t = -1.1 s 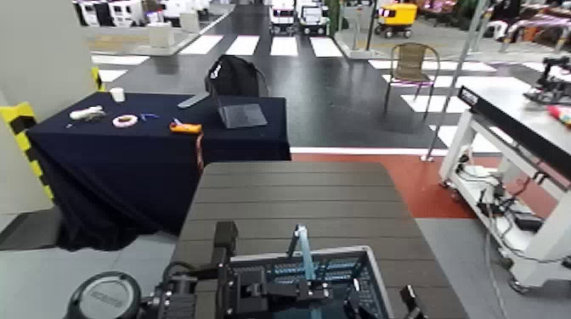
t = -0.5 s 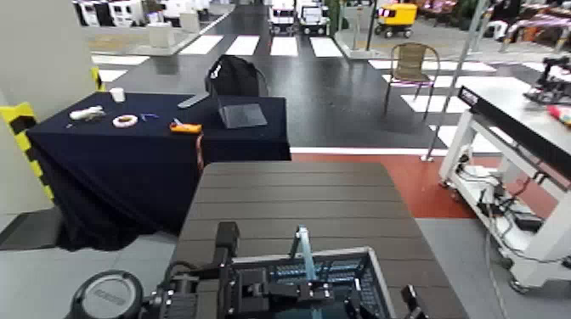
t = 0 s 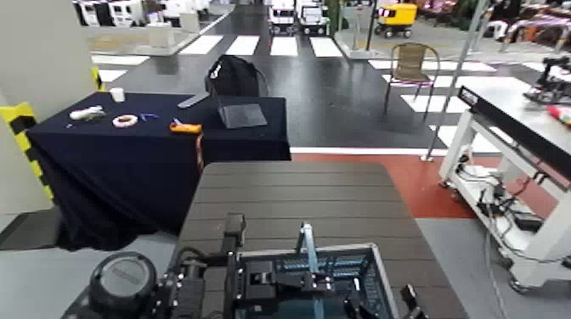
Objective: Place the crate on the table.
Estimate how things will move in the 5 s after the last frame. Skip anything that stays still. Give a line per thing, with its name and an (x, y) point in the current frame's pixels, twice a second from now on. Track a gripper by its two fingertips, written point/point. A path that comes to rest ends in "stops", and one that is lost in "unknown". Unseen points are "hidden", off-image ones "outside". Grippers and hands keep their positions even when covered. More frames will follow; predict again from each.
blue plastic crate with handle: (314, 294) (305, 271) (313, 261) (320, 254) (326, 256) (330, 261) (325, 268) (319, 269) stops
robot's left gripper: (332, 283)/(332, 282) (327, 253)/(327, 253) (332, 238)/(332, 237) (341, 227)/(341, 226) (346, 229)/(347, 229) (346, 232)/(346, 232) (344, 233)/(344, 232) (339, 241)/(341, 237) (327, 250)/(335, 236) (312, 227)/(323, 215) (270, 208)/(292, 202)

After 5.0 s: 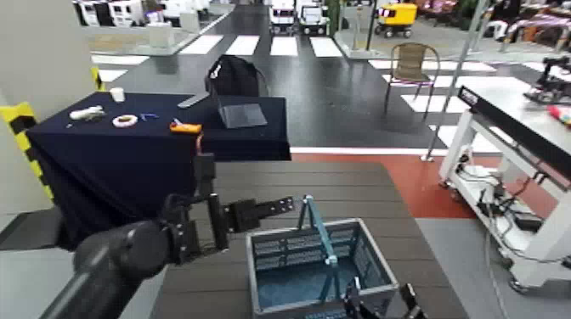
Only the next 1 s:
robot's left gripper: (270, 208)/(292, 202) (213, 214)/(246, 211) (177, 226)/(221, 226)

